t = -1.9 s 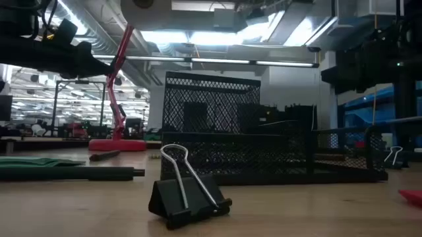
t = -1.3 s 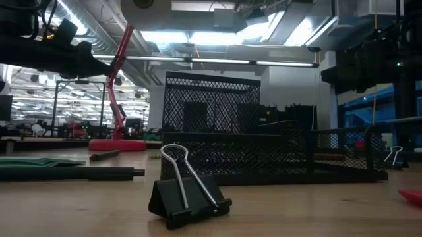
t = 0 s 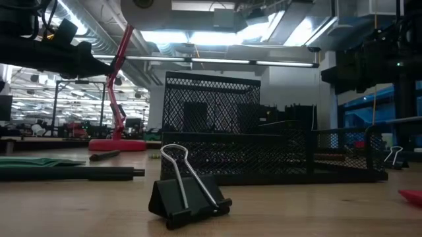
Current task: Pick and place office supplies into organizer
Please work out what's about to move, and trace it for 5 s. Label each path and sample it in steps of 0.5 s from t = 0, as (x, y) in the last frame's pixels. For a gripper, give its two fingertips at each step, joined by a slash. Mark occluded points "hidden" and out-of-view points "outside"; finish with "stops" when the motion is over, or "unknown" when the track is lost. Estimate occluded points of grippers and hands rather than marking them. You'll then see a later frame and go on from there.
robot's left gripper: (113, 71)/(114, 71) (113, 71)/(114, 71) (113, 72)/(114, 71) (113, 72)/(114, 71) (113, 71)/(114, 71) (113, 72)/(114, 71) (113, 71)/(114, 71) (113, 72)/(114, 71) (118, 67)/(119, 67) (111, 22)/(102, 12) outside

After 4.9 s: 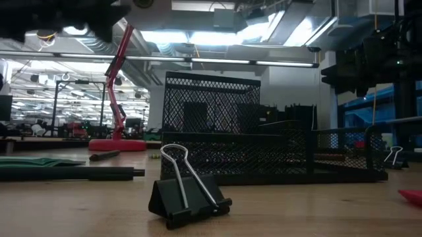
black binder clip: (189, 194) (189, 194) (189, 194) (189, 194) (189, 194) (185, 191) (180, 188) (180, 189) (185, 194) (197, 196) (225, 198)
robot's left gripper: (131, 7)/outside outside outside outside (217, 77)/(174, 69) (195, 165)/(160, 181) (189, 169)/(158, 181) (182, 172)/(159, 181) (172, 176)/(158, 182) (197, 165)/(175, 175) (197, 210)/(174, 226)

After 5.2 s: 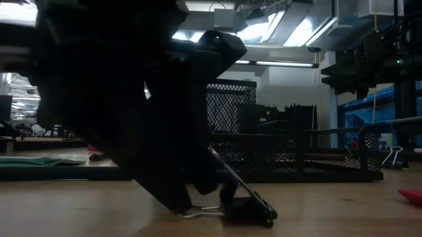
black binder clip: (240, 199) (245, 196) (250, 192) (250, 192) (250, 192) (250, 192) (245, 193) (246, 192) (245, 194) (248, 181) (236, 131)
robot's left gripper: (204, 203)/(182, 220) (222, 187)/(203, 205) (226, 177)/(212, 194) (229, 169)/(216, 186) (241, 148)/(226, 167) (244, 148)/(228, 169) (243, 152)/(226, 173) (246, 154)/(229, 174) (241, 161)/(232, 171) (239, 162)/(238, 164) (222, 105)/(221, 106)

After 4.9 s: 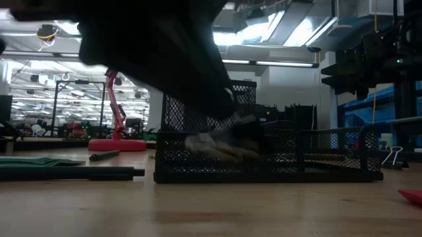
black binder clip: (236, 136) (234, 112) (214, 132) (193, 141) (182, 145) (182, 145) (182, 145) (180, 157) stops
black mesh desk organizer: (253, 138) (253, 138) (249, 138) (244, 138) stops
robot's left gripper: (232, 114)/(232, 114) (232, 99)/(232, 99) (211, 120)/(211, 120) (186, 130)/(186, 130) (187, 130)/(186, 130) (189, 129)/(188, 130) (191, 128)/(188, 129) (189, 126)/(186, 128) (184, 125)/(180, 127) (215, 49)/(213, 44) (230, 40)/(230, 35)

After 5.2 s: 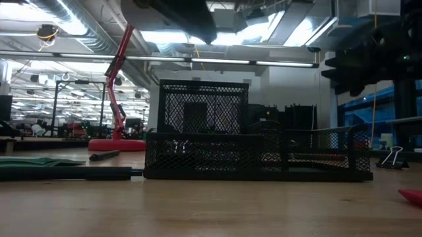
red eraser: (414, 197) (414, 197) (414, 197) (414, 197) (414, 197) (414, 197) (414, 197) (413, 196) (372, 156) (305, 89) (238, 110)
robot's left gripper: (211, 40)/(210, 35) (163, 31)/(158, 25) (149, 18)/(145, 14) (148, 18)/(144, 14) (141, 20)/(136, 14) (135, 17)/(129, 10) (134, 19)/(128, 13) (134, 19)/(128, 13) (134, 20)/(128, 14) (134, 20)/(128, 14) (130, 31)/(124, 26)
robot's right gripper: (326, 63)/(322, 72) (332, 40)/(324, 51) (316, 38)/(307, 44) (363, 16)/(335, 35) outside outside outside outside outside (321, 95)/(306, 96) (221, 97)/(219, 97)

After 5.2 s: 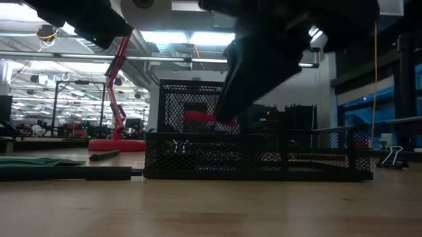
black binder clip: (180, 157) (174, 156) (171, 156) (171, 156) (170, 156) (168, 157) (165, 161) stops
black mesh desk organizer: (243, 138) (238, 138) (234, 138) stops
red eraser: (211, 118) (206, 133) (203, 142) (203, 142) (202, 137) (204, 146) (208, 166) (208, 170) stops
robot's left gripper: (130, 32)/(124, 27) (130, 33)/(124, 27) (130, 33)/(124, 27) (130, 33)/(124, 27) (130, 33)/(124, 27) (130, 33)/(124, 28) (130, 33)/(124, 28) (120, 29)/(113, 23) stops
robot's right gripper: (221, 123)/(218, 121) (215, 148)/(213, 144) (214, 148)/(212, 144) (215, 148)/(212, 144) (215, 148)/(212, 144) (215, 150)/(211, 142) (269, 117)/(257, 112) (314, 29)/(302, 35) (373, 96)/(379, 99) (391, 137)/(403, 138) (388, 157)/(401, 161)

